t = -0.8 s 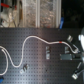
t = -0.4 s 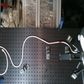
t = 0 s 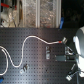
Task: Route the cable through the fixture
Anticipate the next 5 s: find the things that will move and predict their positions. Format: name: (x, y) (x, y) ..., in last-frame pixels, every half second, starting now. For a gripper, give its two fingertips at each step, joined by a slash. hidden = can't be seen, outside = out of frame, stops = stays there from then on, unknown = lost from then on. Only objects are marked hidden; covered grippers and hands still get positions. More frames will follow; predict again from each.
white cable with red band: (29, 52) (29, 52) (29, 52) (28, 52) (28, 51) (28, 51) (28, 51) (28, 50) (28, 50) (28, 50) (27, 50)
robot's right gripper: (72, 53)/(72, 52) (67, 55)/(67, 54) (65, 55)/(65, 54) (63, 56)/(63, 55) (63, 55)/(63, 54) (63, 54)/(63, 53) (63, 54)/(63, 53) (62, 53)/(63, 52) (62, 52)/(63, 51) (61, 52)/(61, 51) (58, 53)/(59, 52)

